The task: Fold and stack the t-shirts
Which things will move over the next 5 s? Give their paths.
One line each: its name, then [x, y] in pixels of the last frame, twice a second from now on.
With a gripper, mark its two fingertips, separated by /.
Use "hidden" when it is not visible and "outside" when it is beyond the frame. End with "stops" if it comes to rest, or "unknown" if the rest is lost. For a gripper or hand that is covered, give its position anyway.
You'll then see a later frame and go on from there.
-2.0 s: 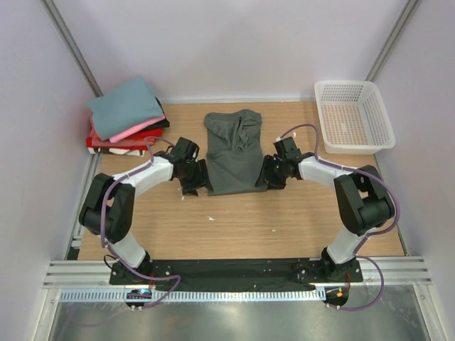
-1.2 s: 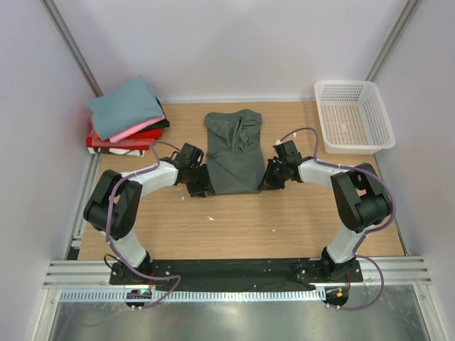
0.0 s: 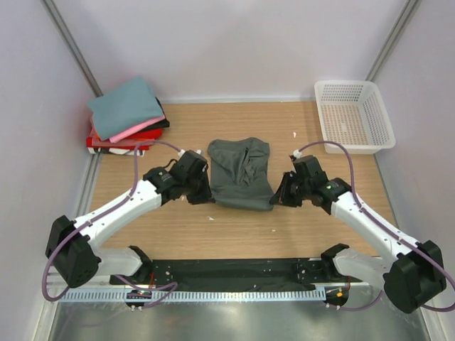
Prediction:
dark grey t-shirt: [240, 174] [240, 166] [241, 163] [242, 160] [242, 160] [244, 159] [241, 154] [223, 137] [201, 115] [181, 88] [118, 82]
robot's left gripper: [213, 200]/[214, 200] [212, 173]/[212, 173] [200, 135]/[217, 123] [203, 139]/[222, 130] [204, 160]/[221, 153] [222, 153]/[223, 153] [224, 141]/[224, 141] [220, 117]/[221, 117] [195, 99]/[196, 99] [172, 66]/[172, 66] [113, 55]/[113, 54]
robot's right gripper: [272, 201]/[272, 201] [270, 171]/[271, 171] [258, 113]/[278, 121] [264, 141]/[285, 150] [267, 156]/[288, 165] [267, 174]/[287, 182] [264, 191]/[280, 197] [260, 208]/[274, 212] [257, 205]/[271, 209] stops

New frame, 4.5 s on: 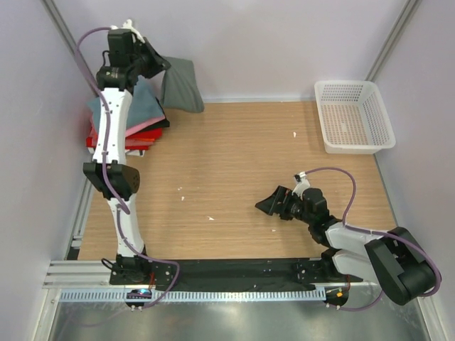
dark grey t-shirt: [180, 85] [112, 82] [129, 86] [138, 96] [136, 106] [132, 107] [128, 107] stops
robot's left gripper: [169, 64]/[169, 64] [113, 57]/[113, 57] [125, 50]/[126, 50] [118, 72]/[118, 72] [112, 104]/[112, 103] [101, 104]/[101, 103] [96, 105]/[97, 104] [93, 113]/[100, 98] [83, 127]/[95, 107] [65, 146]/[79, 121] [102, 184]/[119, 163]

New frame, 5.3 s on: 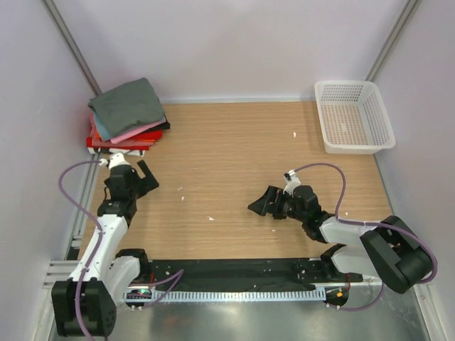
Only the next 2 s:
robot's left gripper: [131, 189]/[153, 177] [138, 184]/[162, 179] [138, 173]/[161, 169] [139, 167]/[162, 165] [139, 167]/[162, 165]

